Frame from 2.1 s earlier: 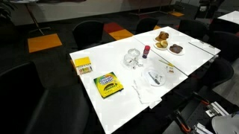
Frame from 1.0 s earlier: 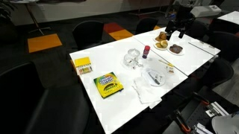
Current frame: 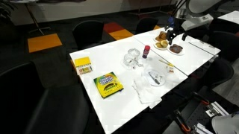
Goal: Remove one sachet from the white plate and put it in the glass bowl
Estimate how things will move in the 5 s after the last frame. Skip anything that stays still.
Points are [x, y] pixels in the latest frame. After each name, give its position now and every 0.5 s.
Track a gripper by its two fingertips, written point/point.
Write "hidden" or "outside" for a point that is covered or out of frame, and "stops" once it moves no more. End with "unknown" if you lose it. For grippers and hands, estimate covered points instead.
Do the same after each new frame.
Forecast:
gripper: [182, 40]/[170, 44] [178, 38]/[167, 43] [165, 42]/[155, 47] [159, 48]/[148, 49] [157, 57]/[145, 58] [156, 56]/[145, 57] [156, 56]/[145, 57] [155, 59]/[143, 58] [161, 62]/[149, 62] [165, 65]/[153, 66] [167, 67]/[156, 69]

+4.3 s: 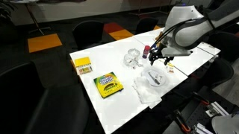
gripper: [164, 64]/[152, 64] [166, 66]/[154, 67] [167, 69]/[156, 70] [166, 72]/[156, 72] [166, 72]/[155, 72] [167, 73]/[156, 72] [163, 73]/[153, 72] [158, 75]/[148, 74] [154, 74]/[148, 73] [151, 73]/[150, 73] [154, 72]/[153, 72]

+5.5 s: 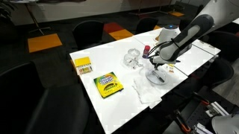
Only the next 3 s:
small white sachet: [156, 70] [156, 60] [151, 52] [143, 52] [136, 53] [133, 55] [132, 59]
gripper: [156, 67]/[155, 67] [156, 57]/[155, 57] [150, 50]/[149, 50] [143, 50]/[142, 50] [137, 51]/[136, 51] [133, 52]/[132, 52] [135, 54]/[132, 55]

